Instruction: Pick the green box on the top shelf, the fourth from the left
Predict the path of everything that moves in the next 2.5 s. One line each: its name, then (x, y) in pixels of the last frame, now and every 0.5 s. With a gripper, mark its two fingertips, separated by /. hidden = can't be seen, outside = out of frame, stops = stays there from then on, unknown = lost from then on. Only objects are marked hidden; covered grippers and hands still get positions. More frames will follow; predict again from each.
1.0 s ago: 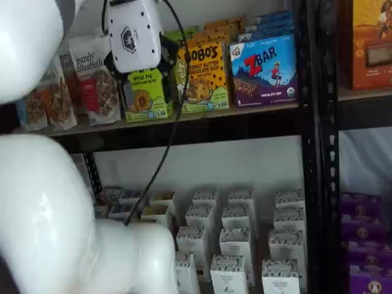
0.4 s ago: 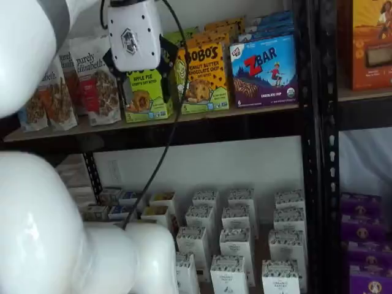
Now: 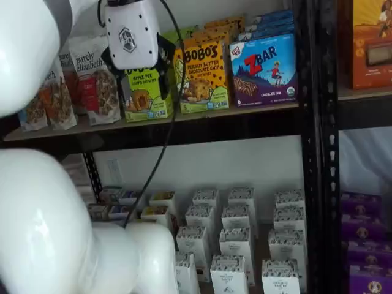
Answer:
white gripper with black fingers: (124, 106)/(164, 100) (124, 98)/(162, 94) (123, 85)/(159, 80) (123, 78)/(158, 73) (123, 71)/(157, 66) (123, 64)/(156, 59)

